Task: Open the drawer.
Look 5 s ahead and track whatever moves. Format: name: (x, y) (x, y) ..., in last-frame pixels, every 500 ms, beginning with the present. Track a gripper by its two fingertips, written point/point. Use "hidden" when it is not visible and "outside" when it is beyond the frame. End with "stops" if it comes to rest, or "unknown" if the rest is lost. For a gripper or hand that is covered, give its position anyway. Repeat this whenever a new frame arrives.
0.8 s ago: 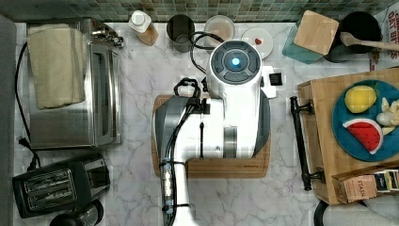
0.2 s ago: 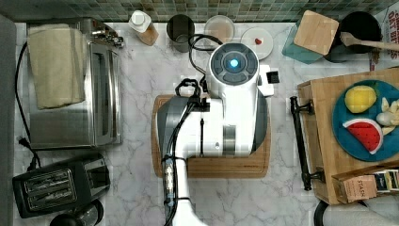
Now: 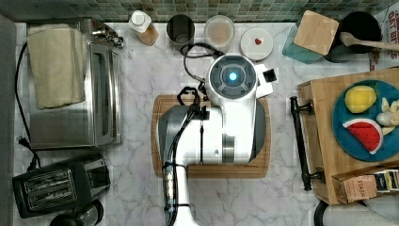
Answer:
wooden drawer with black handle: (355, 137) (355, 137) (355, 137) (355, 137) (355, 137) (355, 137) (355, 137) (354, 138) (348, 139) (340, 140) (319, 142)
gripper: (241, 107)/(213, 93) (247, 119)/(217, 118) (286, 130)/(257, 129) (313, 134)/(283, 129) (311, 127)/(281, 125) (311, 126)/(281, 127) (310, 129)/(283, 129) (303, 137)/(278, 137) (296, 140)/(271, 139) (288, 143)/(263, 141) (265, 143)/(240, 141)

